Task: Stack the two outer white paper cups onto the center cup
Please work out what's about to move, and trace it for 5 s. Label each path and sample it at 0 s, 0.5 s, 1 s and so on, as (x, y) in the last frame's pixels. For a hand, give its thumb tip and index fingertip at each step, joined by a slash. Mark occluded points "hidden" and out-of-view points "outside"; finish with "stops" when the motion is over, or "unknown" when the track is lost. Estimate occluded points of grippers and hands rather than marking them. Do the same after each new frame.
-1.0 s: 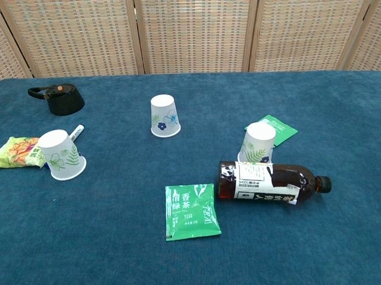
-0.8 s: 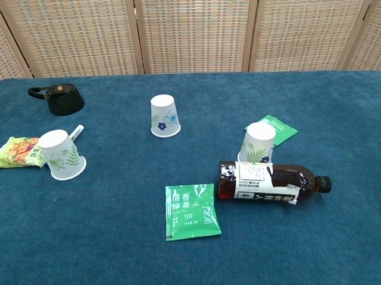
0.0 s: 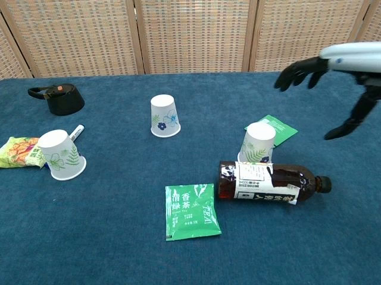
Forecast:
white paper cup with blue flowers: (257, 146) (257, 146) (257, 146) (223, 109) (174, 75) (159, 84) (163, 108) (164, 112) stops
left robot hand: outside outside outside outside outside outside outside outside outside (21, 146)/(65, 97) (36, 155)/(69, 121)
right robot hand: (325, 138)/(275, 87) (276, 147)/(239, 110) (266, 147)/(245, 128) (229, 106)/(214, 88) (176, 70)/(164, 52) (157, 75)/(146, 51) (171, 76)/(147, 30) (243, 64)/(210, 10) (369, 87)/(327, 22) outside outside

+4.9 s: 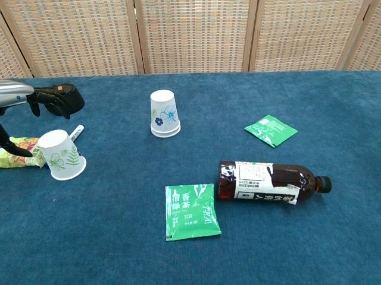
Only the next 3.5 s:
white paper cup with green leaves: (63, 156) (62, 153) (74, 113) (143, 69) (153, 81) (164, 104) (164, 107) (164, 109)
left robot hand: (32, 156)/(69, 118) (51, 152)/(68, 133) (64, 112)/(79, 93) (137, 65)/(148, 48) (149, 75)/(160, 61) (154, 91)/(183, 40) outside outside

